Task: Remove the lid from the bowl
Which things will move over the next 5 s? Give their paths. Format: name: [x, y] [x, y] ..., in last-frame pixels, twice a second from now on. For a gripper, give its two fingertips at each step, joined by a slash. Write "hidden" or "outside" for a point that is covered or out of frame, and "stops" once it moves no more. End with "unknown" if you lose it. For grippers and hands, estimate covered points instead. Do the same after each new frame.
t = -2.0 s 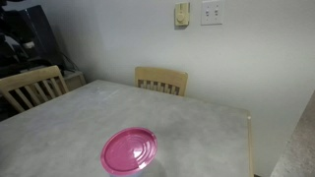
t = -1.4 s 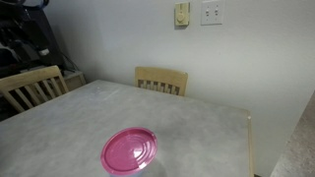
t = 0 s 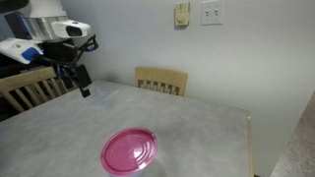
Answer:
gripper: [87, 94]/[71, 88] [105, 116]/[90, 108] [106, 118]/[91, 110] [113, 130]/[96, 120] [121, 137]/[97, 129] [126, 142]/[103, 135] [129, 140]/[109, 131] [127, 140]/[109, 131] [124, 140]/[108, 130] [121, 141]/[106, 132] [124, 147]/[109, 137]

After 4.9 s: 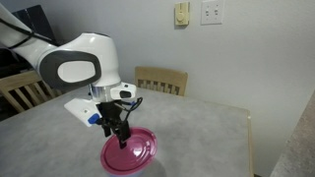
pink plastic lid: [129, 151] [129, 149] [130, 148] [135, 149] [136, 146] [132, 134] [123, 117] [109, 106] [97, 114] [99, 119] [100, 123]
gripper: [123, 146]/[109, 136] [124, 144]/[113, 137] [124, 142]/[116, 137] [122, 137]/[120, 136] [122, 136]/[120, 135] [118, 121]/[116, 121] [109, 109]/[107, 109] [96, 97]/[94, 97] [86, 103]/[85, 102] [88, 108]/[87, 107] [91, 110]/[84, 107]

